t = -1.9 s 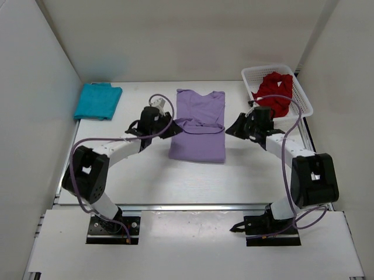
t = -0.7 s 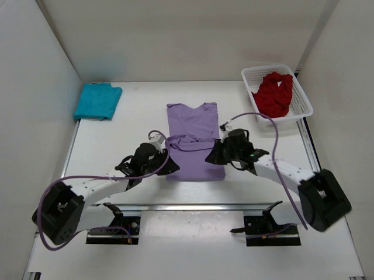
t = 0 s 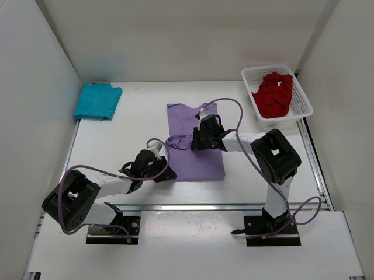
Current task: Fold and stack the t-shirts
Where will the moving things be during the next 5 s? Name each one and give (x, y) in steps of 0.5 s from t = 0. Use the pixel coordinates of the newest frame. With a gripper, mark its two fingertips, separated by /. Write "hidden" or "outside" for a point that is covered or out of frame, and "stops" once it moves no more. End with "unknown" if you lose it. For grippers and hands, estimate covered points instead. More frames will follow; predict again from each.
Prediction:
purple t-shirt: (195, 143) (195, 143) (195, 143) (195, 143) (194, 143) (194, 143) (194, 143) (194, 143) (193, 150) (192, 152) (193, 138)
robot's left gripper: (174, 175)/(176, 175) (175, 169)/(178, 168) (180, 149)/(182, 148) (174, 138)/(176, 137) (178, 149)/(180, 148) (171, 159)/(174, 158) (162, 171)/(169, 169) (167, 176)/(173, 175) (170, 179)/(170, 179) (166, 181)/(166, 181) (169, 127)/(169, 127)
robot's right gripper: (191, 147)/(192, 147) (202, 127)/(204, 127) (207, 150)/(208, 150) (210, 154)/(212, 154) (214, 145)/(215, 145) (217, 138)/(218, 139) (220, 160)/(226, 162) (222, 171)/(227, 172) (220, 176)/(221, 177) (220, 183)/(221, 183) (222, 125)/(223, 126)

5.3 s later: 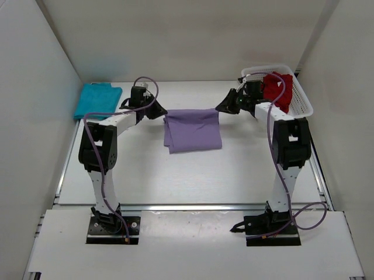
purple t-shirt: (193, 131) (193, 131) (191, 137) (192, 145) (192, 146) (192, 146) (194, 146) (166, 130) (123, 106) (102, 104) (100, 105)
robot's left gripper: (165, 112)/(166, 112) (180, 119)/(182, 118) (175, 152)/(176, 151) (176, 146)/(179, 145) (168, 135)/(169, 134) (159, 137)/(171, 131) (165, 150)/(175, 145) (186, 131)/(186, 131) (130, 74)/(130, 74) (96, 125)/(99, 110) (154, 116)/(165, 108)
robot's right gripper: (216, 108)/(218, 109) (215, 111)/(216, 111) (213, 145)/(214, 145) (212, 141)/(213, 141) (211, 132)/(212, 133) (205, 127)/(211, 129) (209, 154)/(217, 155) (216, 157)/(223, 158) (217, 159)/(224, 161) (211, 163)/(218, 164) (215, 140)/(216, 140)

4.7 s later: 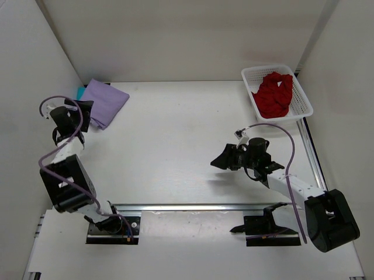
robot's left gripper: (90, 117)/(93, 102) (171, 125)/(185, 121) (164, 120)/(179, 117) (170, 126)/(185, 124) (182, 124)/(198, 127) (175, 119)/(190, 121) (200, 125)/(200, 125) (189, 146)/(189, 146) (196, 161)/(199, 161) (187, 154)/(191, 155) (186, 158)/(190, 159)
robot's right gripper: (211, 163)/(217, 163) (227, 118)/(229, 118) (226, 114)/(246, 115) (215, 123)/(235, 123) (210, 124)/(229, 121) (211, 117)/(231, 116) (218, 118)/(220, 118) (235, 128)/(240, 128) (274, 98)/(282, 100) (272, 93)/(282, 96) (274, 95)/(280, 97)

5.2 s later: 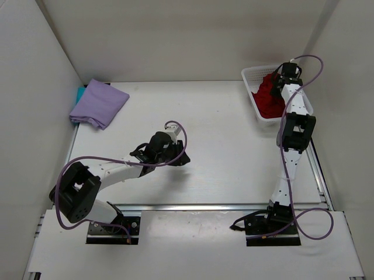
red t-shirt: (273, 96) (273, 96) (272, 93) (256, 84) (212, 120) (210, 146) (212, 149) (212, 149) (212, 149) (213, 149) (220, 151)
robot's left gripper: (186, 159)/(190, 160) (185, 160)/(189, 161) (185, 161)/(189, 161) (178, 147)/(181, 146) (152, 140)/(155, 138) (159, 157)/(163, 155) (159, 161)/(165, 158) (160, 164)/(166, 162) (161, 162)/(167, 160) (157, 164)/(166, 162) (162, 166)/(171, 163)
robot's right gripper: (274, 95)/(280, 97) (275, 96)/(280, 97) (278, 89)/(280, 90) (243, 36)/(245, 36) (234, 42)/(236, 41) (252, 115)/(254, 116) (233, 139)/(239, 142) (217, 175)/(227, 175) (217, 174)/(224, 173) (230, 168)/(232, 168) (281, 149)/(283, 150)

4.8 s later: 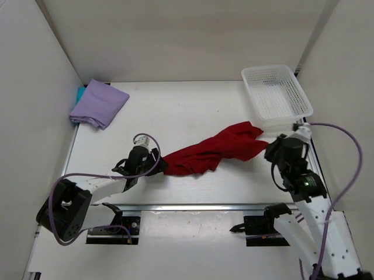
red t-shirt: (217, 149) (224, 152) (223, 153) (222, 153) (222, 150) (217, 110) (200, 130) (178, 85) (165, 69) (176, 129) (183, 134)
robot's left gripper: (159, 167)/(168, 164) (168, 162)/(171, 161) (156, 154)/(162, 151) (161, 154)/(166, 152) (163, 143)/(163, 143) (89, 65)/(89, 65) (110, 89)/(110, 89) (99, 54)/(99, 54) (77, 56)/(77, 56) (115, 147)/(115, 147) (119, 151)/(119, 151)
robot's right gripper: (267, 146)/(269, 147) (287, 154)/(289, 155) (276, 155)/(278, 156) (272, 155)/(274, 156) (271, 149)/(273, 149) (326, 68)/(329, 69) (253, 63)/(256, 63) (248, 28)/(250, 28) (272, 55)/(274, 55) (255, 162)/(257, 163) (260, 160)/(262, 161)

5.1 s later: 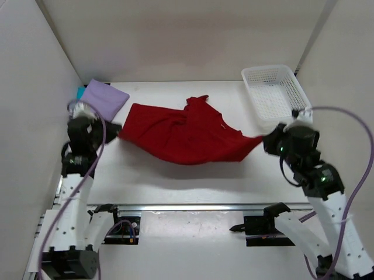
red t-shirt: (185, 134) (200, 105) (196, 129) (180, 81) (176, 67) (181, 106) (184, 136) (183, 135) (179, 130) stops
robot's left gripper: (120, 124)/(120, 124) (72, 45)/(72, 45) (112, 92)/(112, 92) (96, 27)/(96, 27) (78, 29)/(78, 29) (112, 145)/(112, 145) (121, 159)/(121, 159) (118, 163)/(118, 163) (115, 163)/(115, 163) (113, 156)/(114, 153) (125, 162)/(129, 157)
robot's right gripper: (264, 137)/(266, 138) (285, 48)/(289, 48) (262, 61)/(265, 60) (277, 6)/(279, 6) (298, 7)/(300, 7) (259, 142)/(261, 142) (260, 162)/(262, 162) (250, 137)/(252, 137) (243, 120)/(244, 120) (236, 110)/(240, 110) (246, 133)/(248, 134)

